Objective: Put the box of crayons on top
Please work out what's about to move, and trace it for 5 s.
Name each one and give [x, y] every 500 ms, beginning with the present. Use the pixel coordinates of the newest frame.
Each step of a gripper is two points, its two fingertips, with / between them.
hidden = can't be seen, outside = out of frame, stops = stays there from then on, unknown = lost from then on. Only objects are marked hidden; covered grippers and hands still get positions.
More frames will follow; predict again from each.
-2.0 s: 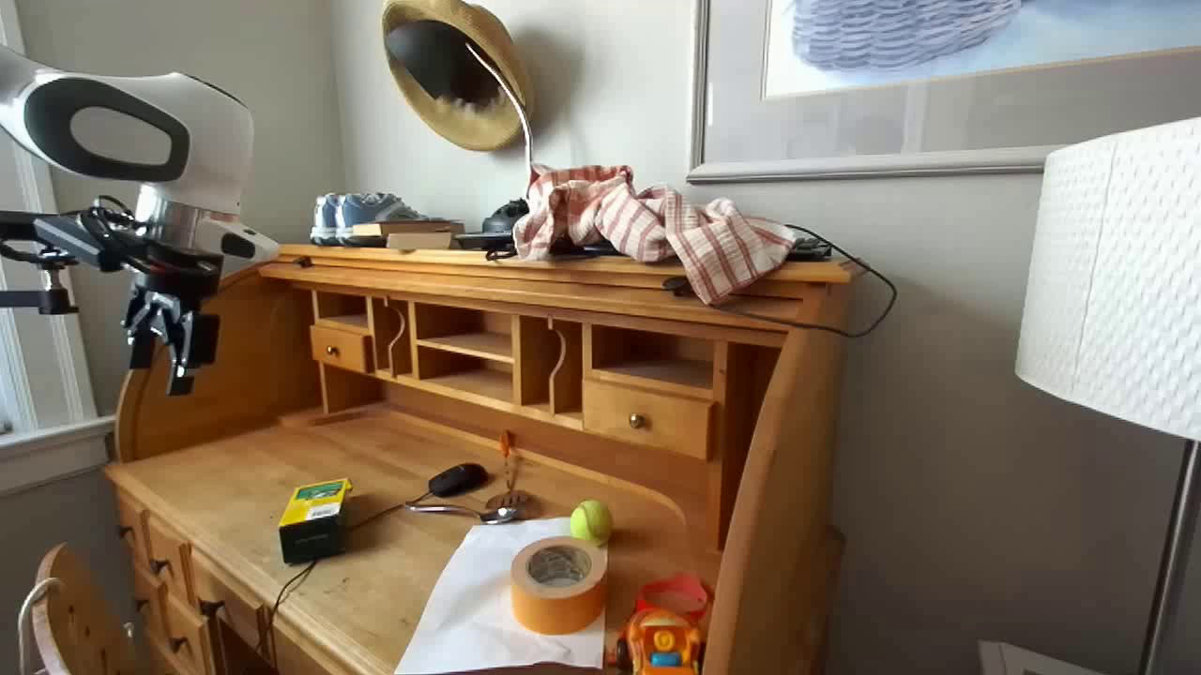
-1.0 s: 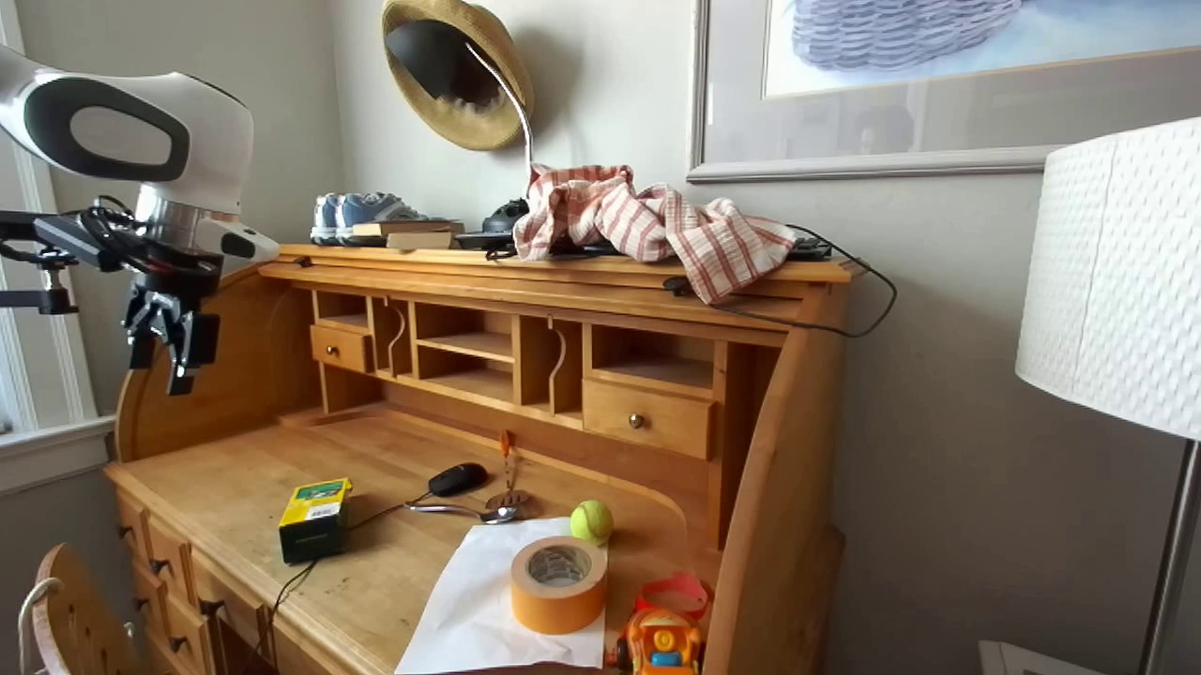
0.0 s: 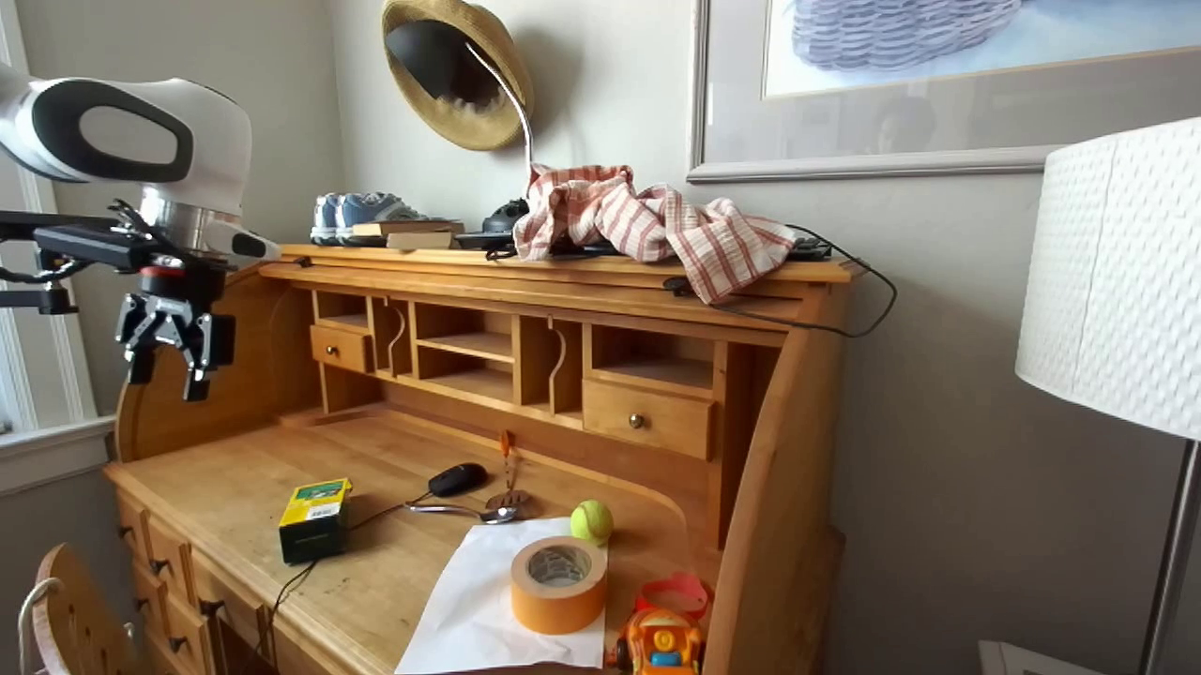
gripper: [195, 400]/[142, 385] [259, 413]/[181, 417] [297, 421]/[220, 429] [316, 437]/[241, 448] [353, 465]/[287, 480] [365, 483]/[303, 498] [356, 490]/[294, 504] [334, 473]/[274, 482] [312, 474]/[257, 477] [321, 499]/[262, 500] [330, 507]/[268, 508]

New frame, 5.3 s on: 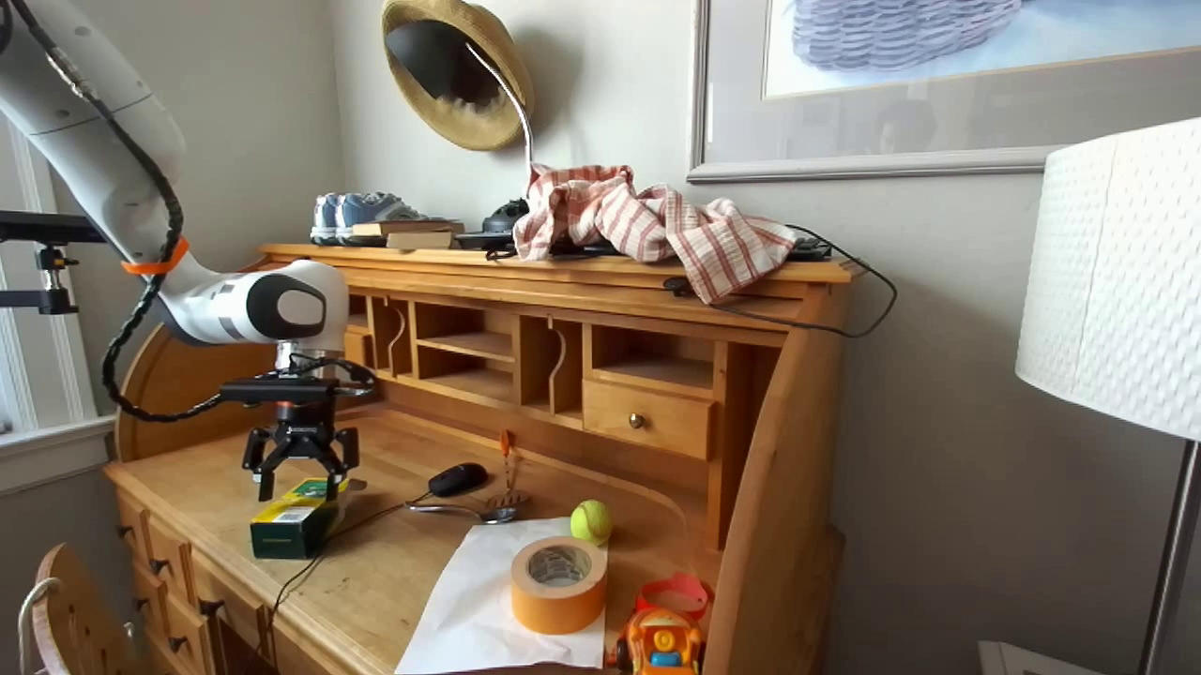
green and yellow crayon box: [298, 519] [298, 519] [298, 519] [298, 519] [299, 519] [300, 519] [300, 519] [300, 518] [301, 493] [302, 453] [306, 417]
gripper: [331, 500]/[269, 501] [319, 501]/[260, 498] [323, 499]/[263, 498] [326, 504]/[267, 503] [336, 508]/[278, 508] [344, 509]/[287, 511] [347, 514]/[292, 515] [343, 518]/[298, 518] [342, 493]/[298, 497] [342, 439]/[301, 446] [345, 407]/[305, 415]

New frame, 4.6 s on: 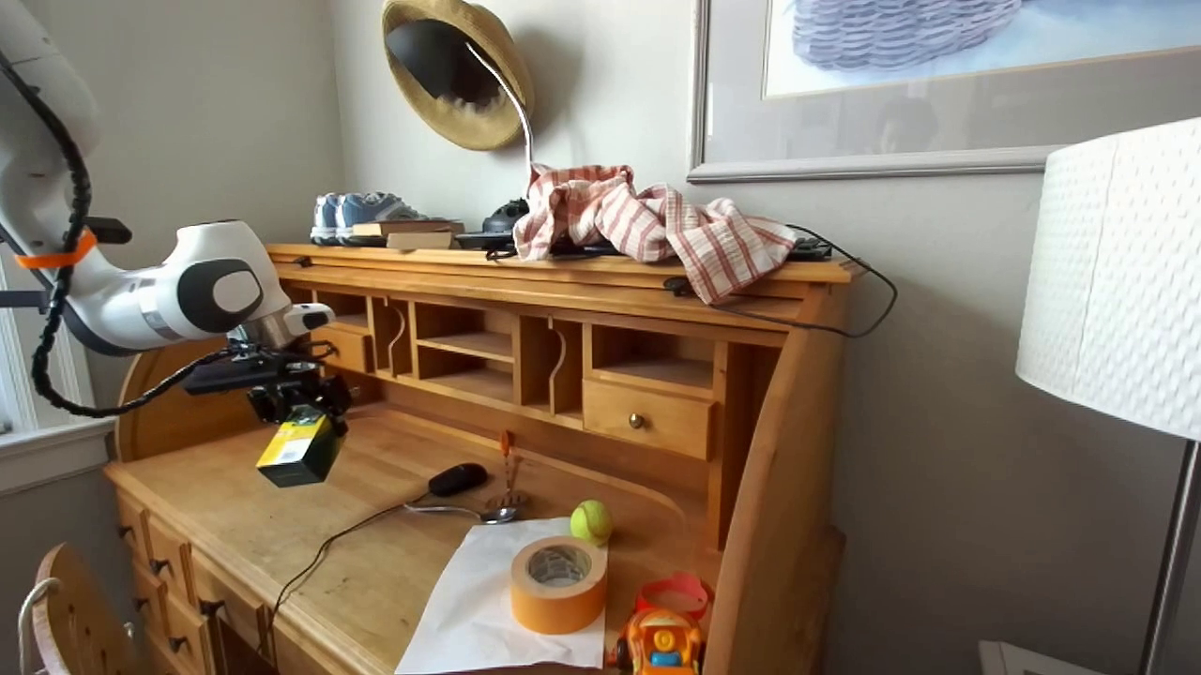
green and yellow crayon box: [302, 446] [307, 409] [313, 353] [313, 312] [323, 241] [327, 162] [330, 124] [333, 111] [358, 118] [389, 153] [403, 169]
gripper: [342, 434]/[301, 440] [347, 397]/[307, 405] [353, 334]/[317, 347] [348, 306]/[315, 321] [361, 244]/[334, 263] [346, 123]/[326, 148] [353, 92]/[329, 115] [350, 86]/[322, 107] [378, 99]/[347, 114] [411, 140]/[379, 151] [423, 160]/[390, 169]

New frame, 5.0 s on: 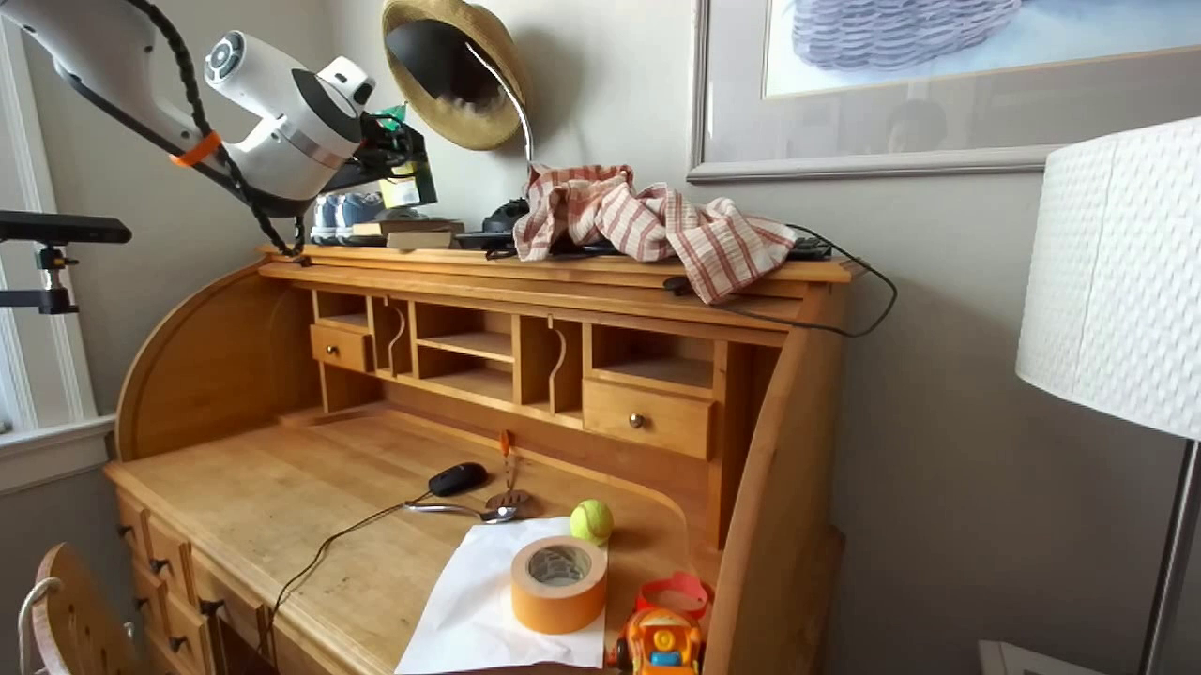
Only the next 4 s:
green and yellow crayon box: [403, 169] [410, 186] [424, 186] stops
gripper: [423, 160]/[390, 169] [429, 179]/[398, 187] [443, 178]/[413, 188] [451, 180]/[421, 187] [448, 177]/[417, 181] [447, 168]/[409, 169] [444, 155]/[406, 156] [427, 123]/[389, 127] [372, 107]/[333, 118]

